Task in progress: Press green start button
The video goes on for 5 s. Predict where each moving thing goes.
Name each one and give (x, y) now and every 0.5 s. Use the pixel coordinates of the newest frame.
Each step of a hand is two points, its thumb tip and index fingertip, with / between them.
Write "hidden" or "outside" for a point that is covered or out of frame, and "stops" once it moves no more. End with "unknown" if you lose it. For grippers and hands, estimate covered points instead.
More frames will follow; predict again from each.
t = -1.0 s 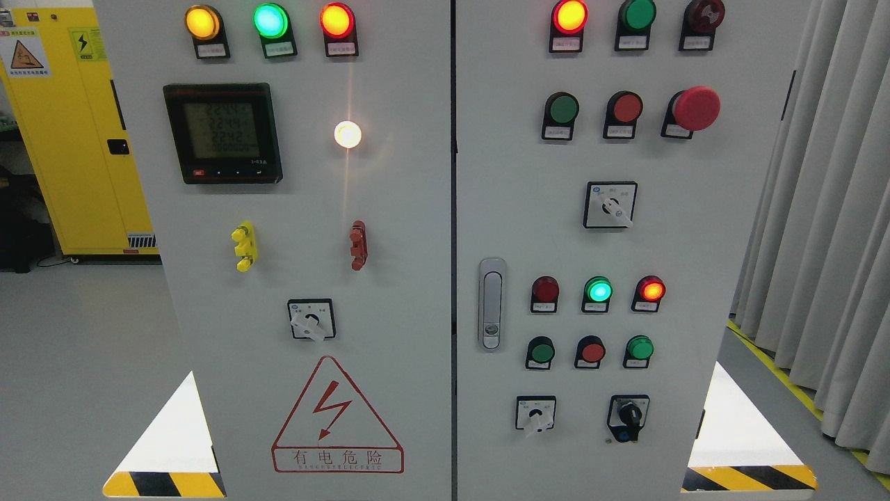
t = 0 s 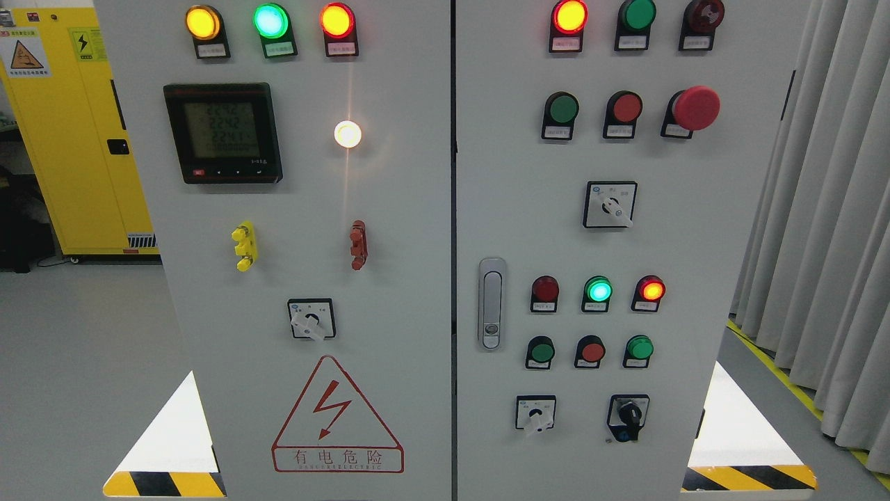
robot hand: outside outside outside outside outside outside (567, 500)/(553, 419) (563, 487)/(551, 403) (556, 464)/(546, 376) (554, 452)/(546, 366) (552, 443)/(546, 362)

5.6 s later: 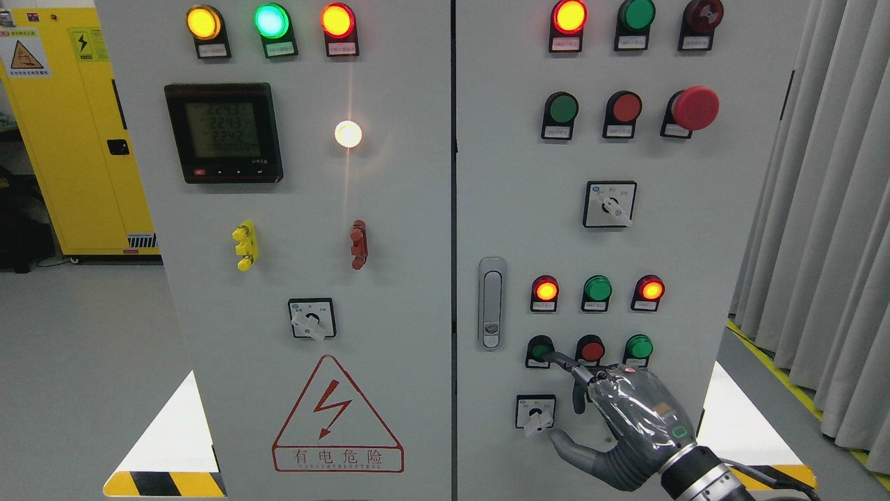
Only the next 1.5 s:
robot hand: (551, 433)/(547, 356) (557, 440)/(552, 363) (563, 448)/(558, 370) (567, 454)/(563, 376)

